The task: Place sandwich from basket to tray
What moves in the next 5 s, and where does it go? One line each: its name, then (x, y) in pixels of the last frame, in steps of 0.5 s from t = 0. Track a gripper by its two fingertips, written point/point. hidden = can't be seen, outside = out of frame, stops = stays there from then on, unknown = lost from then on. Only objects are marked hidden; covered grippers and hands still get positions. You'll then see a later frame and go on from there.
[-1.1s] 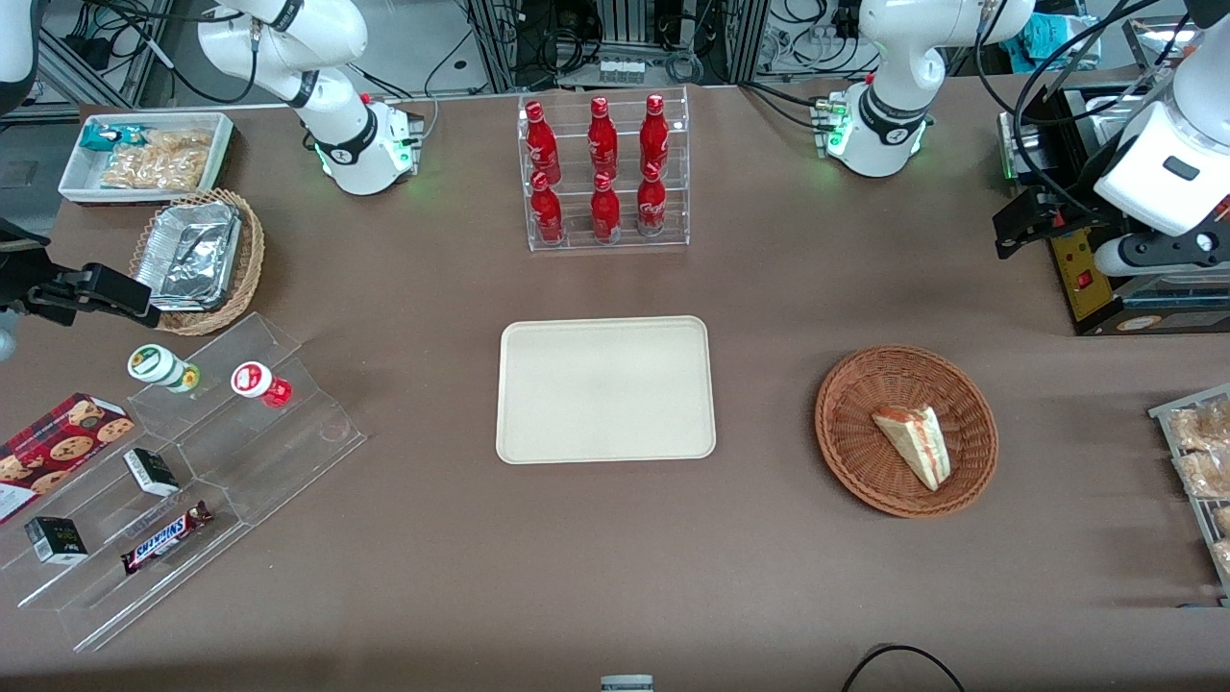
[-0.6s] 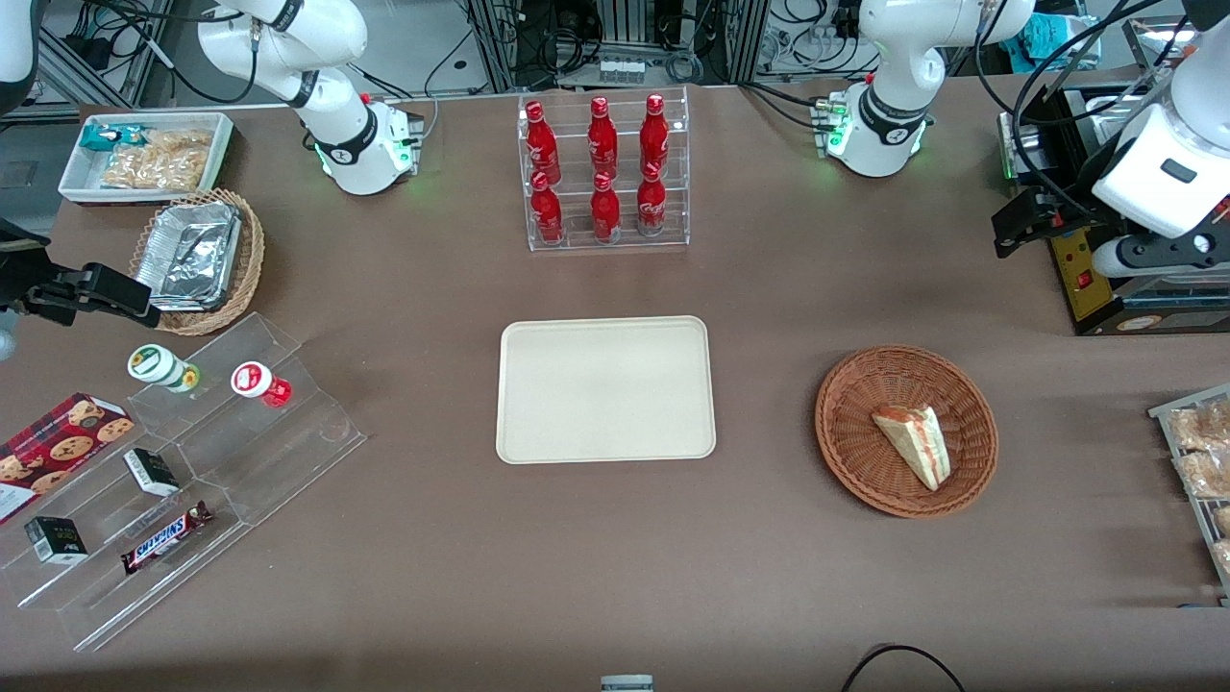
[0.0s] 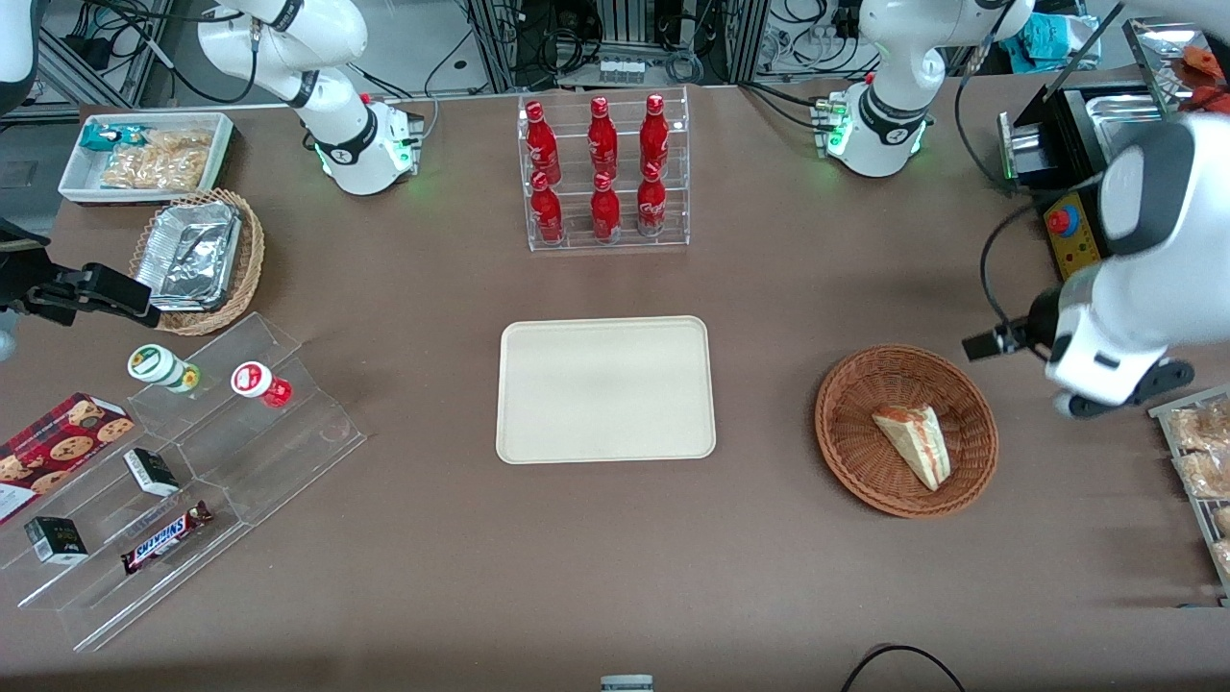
triangular sandwich: (917, 442) (917, 442) (916, 442) (875, 427) (835, 412) (781, 401) (672, 408) (627, 401) (611, 394) stops
gripper: (970, 346)/(1035, 323) (937, 425)/(987, 395) (915, 445)/(959, 414) (898, 437)/(937, 410) (893, 435)/(907, 426) (771, 393)/(786, 389) (655, 385)/(670, 384) (611, 377)/(624, 376) (599, 377)/(627, 375) (625, 386)/(682, 377) (764, 378)/(828, 368)

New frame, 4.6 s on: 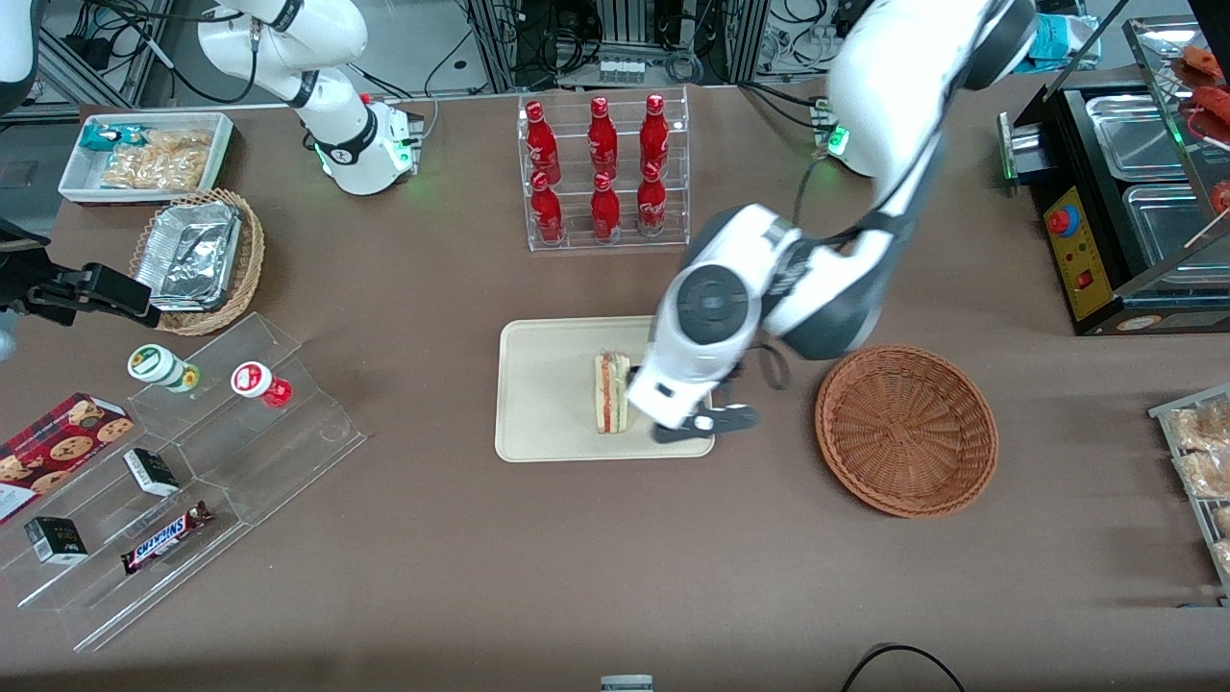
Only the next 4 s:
gripper: (652, 391)/(712, 380) (797, 364)/(861, 355) (921, 311)/(993, 306) (947, 301)/(1025, 297) (956, 298)/(1035, 293) (974, 286)/(1053, 279) (971, 278)/(1049, 271) (975, 280)/(1052, 273) (986, 278)/(1064, 274)

